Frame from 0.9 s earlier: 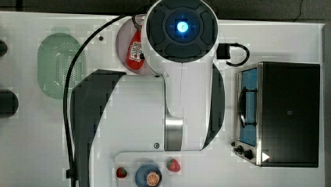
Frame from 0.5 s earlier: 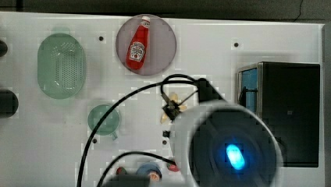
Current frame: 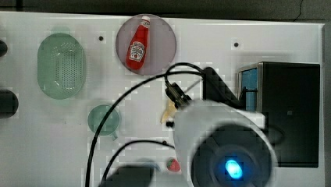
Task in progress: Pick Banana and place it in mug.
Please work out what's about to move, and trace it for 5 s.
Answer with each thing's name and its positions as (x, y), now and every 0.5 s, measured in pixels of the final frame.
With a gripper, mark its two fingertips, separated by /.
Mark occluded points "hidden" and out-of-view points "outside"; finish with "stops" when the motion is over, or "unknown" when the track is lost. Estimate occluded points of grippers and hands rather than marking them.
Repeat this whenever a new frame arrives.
peeled yellow banana: (173, 108) (173, 108) hidden hidden (173, 108) (173, 105) (177, 103) (186, 97) hidden (100, 113) (98, 111)
gripper: (201, 124)/(178, 95) (189, 122)/(168, 110) (186, 115)/(164, 111) (185, 117)/(165, 114) (188, 115)/(170, 113) (182, 109)/(173, 108) (187, 114)/(176, 113) (201, 111)/(186, 109) (177, 124)/(161, 120) (112, 124)/(98, 119) (81, 128)/(70, 124)

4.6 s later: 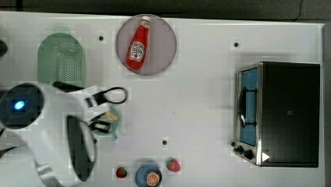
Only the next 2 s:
gripper: (99, 125)/(86, 122) (86, 126)/(75, 122) (97, 124)/(85, 118) (109, 128)/(89, 117) (115, 130)/(93, 116)

